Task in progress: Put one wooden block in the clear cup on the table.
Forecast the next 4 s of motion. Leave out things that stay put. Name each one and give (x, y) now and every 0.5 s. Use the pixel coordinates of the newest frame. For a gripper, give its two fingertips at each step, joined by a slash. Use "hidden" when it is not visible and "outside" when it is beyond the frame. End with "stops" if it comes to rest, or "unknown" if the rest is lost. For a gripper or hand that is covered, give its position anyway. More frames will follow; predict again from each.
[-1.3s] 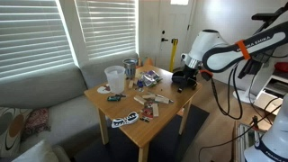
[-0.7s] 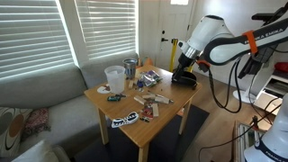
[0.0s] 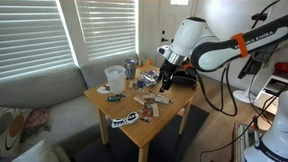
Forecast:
light wooden block: (140, 100) (140, 100) (140, 100) (139, 94) (138, 89) (136, 82) (126, 68) (117, 56) (117, 84)
gripper: (159, 80)/(161, 91) (154, 80)/(155, 91) (143, 86)/(141, 97) (138, 96)/(135, 103) (135, 95)/(134, 98) (133, 79)/(132, 82) (124, 59)/(122, 61) (114, 49)/(111, 51) (108, 53)/(100, 59)

